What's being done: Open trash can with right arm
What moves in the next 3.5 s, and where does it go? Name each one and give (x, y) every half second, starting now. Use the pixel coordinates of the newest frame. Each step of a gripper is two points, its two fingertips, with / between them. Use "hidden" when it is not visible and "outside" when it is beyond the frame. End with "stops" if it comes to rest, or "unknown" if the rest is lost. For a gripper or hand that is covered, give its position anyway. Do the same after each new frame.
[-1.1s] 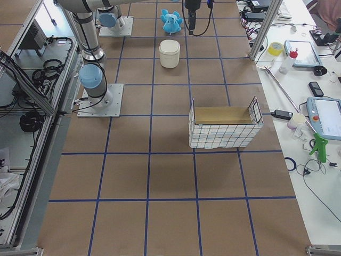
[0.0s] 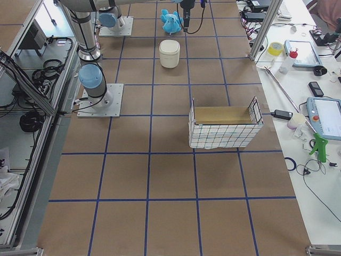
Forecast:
black robot gripper: (185, 31)/(186, 31) (177, 37)/(178, 37) (168, 43)/(169, 43) (168, 45)/(169, 45) (168, 47)/(169, 47) (172, 45)/(173, 45) (183, 38)/(184, 38) (192, 36)/(193, 36)

